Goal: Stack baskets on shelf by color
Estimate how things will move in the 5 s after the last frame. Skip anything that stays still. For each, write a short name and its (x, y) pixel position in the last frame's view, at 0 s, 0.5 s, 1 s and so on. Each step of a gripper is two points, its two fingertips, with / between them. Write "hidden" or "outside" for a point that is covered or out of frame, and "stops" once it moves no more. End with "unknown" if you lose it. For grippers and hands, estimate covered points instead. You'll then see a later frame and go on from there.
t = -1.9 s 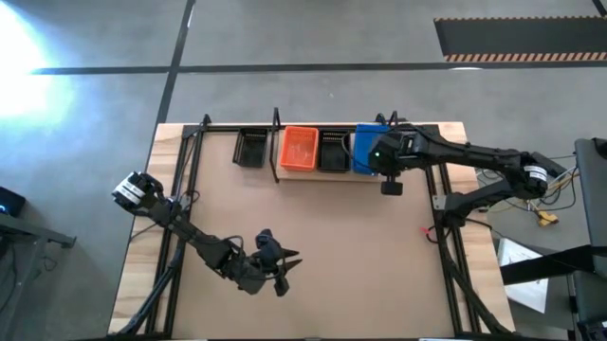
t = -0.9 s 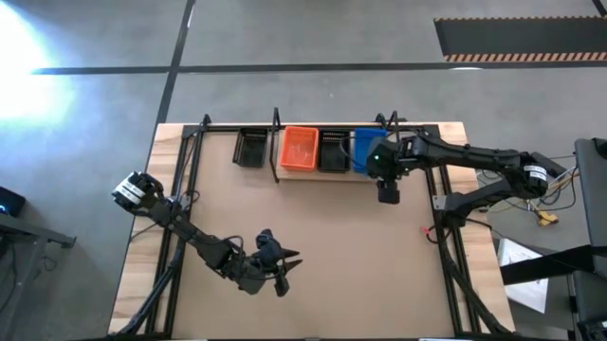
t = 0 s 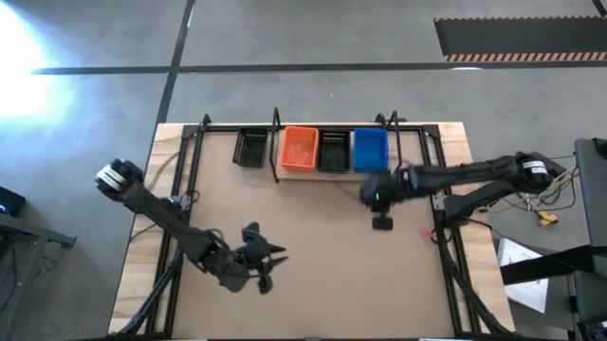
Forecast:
black plastic basket: (250, 148) (250, 148) (250, 148) (251, 148) (251, 148) (245, 151) (232, 181) (267, 224) (319, 220) (326, 182) (332, 149)
robot's left gripper: (288, 251)/(290, 257) (255, 195)/(257, 200) (252, 180)/(255, 185) (247, 170)/(248, 175) (251, 158)/(252, 163) (247, 160)/(248, 167) (232, 189)/(232, 189) (250, 262)/(250, 262) (327, 224)/(327, 224) (331, 164)/(331, 164) (330, 165)/(330, 165)
robot's right gripper: (363, 203)/(363, 199) (354, 236)/(354, 234) (323, 292)/(322, 291) (340, 324)/(339, 322) (363, 315)/(362, 314) (363, 312)/(362, 310) (367, 316)/(366, 314) (370, 319)/(369, 318) stops

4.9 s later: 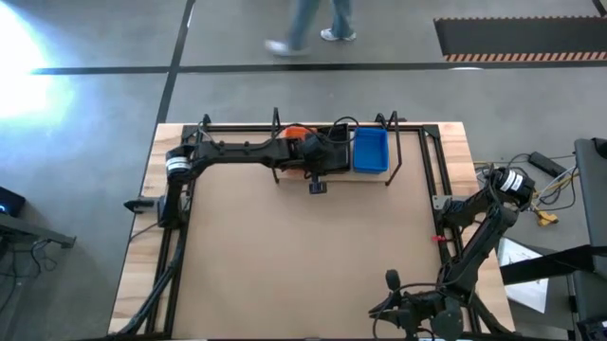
robot's left gripper: (330, 165)/(330, 165) (330, 163)/(330, 168) (307, 150)/(308, 153) (307, 160)/(307, 160) (316, 159)/(316, 159) (312, 167)/(312, 167) (306, 216)/(306, 216) (301, 233)/(302, 233) (302, 231)/(302, 231) (301, 231)/(301, 231) (299, 175)/(299, 175)
robot's right gripper: (371, 318)/(370, 317) (371, 318)/(370, 317) (371, 318)/(370, 316) (371, 318)/(370, 316) (371, 318)/(370, 316) (368, 293)/(368, 291) (348, 224)/(348, 224) (358, 139)/(358, 139) (354, 143)/(354, 143) (352, 140)/(352, 140) (361, 147)/(361, 147)

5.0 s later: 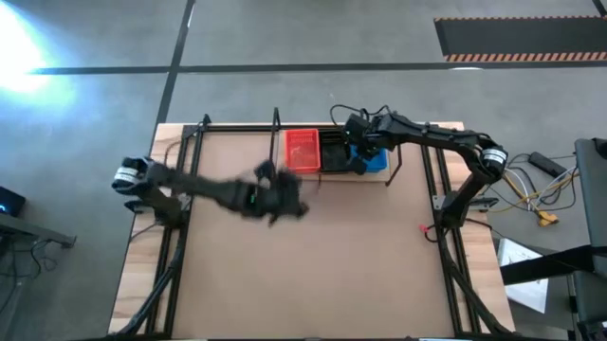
robot's left gripper: (299, 181)/(300, 181) (304, 149)/(304, 149) (313, 146)/(313, 146) (319, 147)/(319, 147) (320, 156)/(320, 156) (302, 165)/(302, 165) (296, 163)/(296, 163) (304, 166)/(304, 166) (307, 185)/(307, 185) (290, 193)/(290, 193) (258, 183)/(258, 183)
robot's right gripper: (361, 146)/(361, 146) (363, 154)/(363, 154) (364, 161)/(364, 161) (355, 151)/(355, 151) (362, 161)/(362, 161) (365, 176)/(365, 176) (367, 169)/(367, 169) (367, 172)/(367, 172) (357, 201)/(357, 201) (384, 201)/(384, 201) (392, 201)/(392, 201)

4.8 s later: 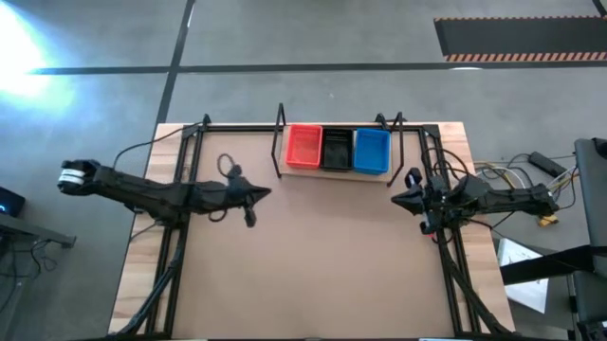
robot's left gripper: (273, 190)/(273, 190) (248, 189)/(248, 189) (241, 192)/(241, 192) stops

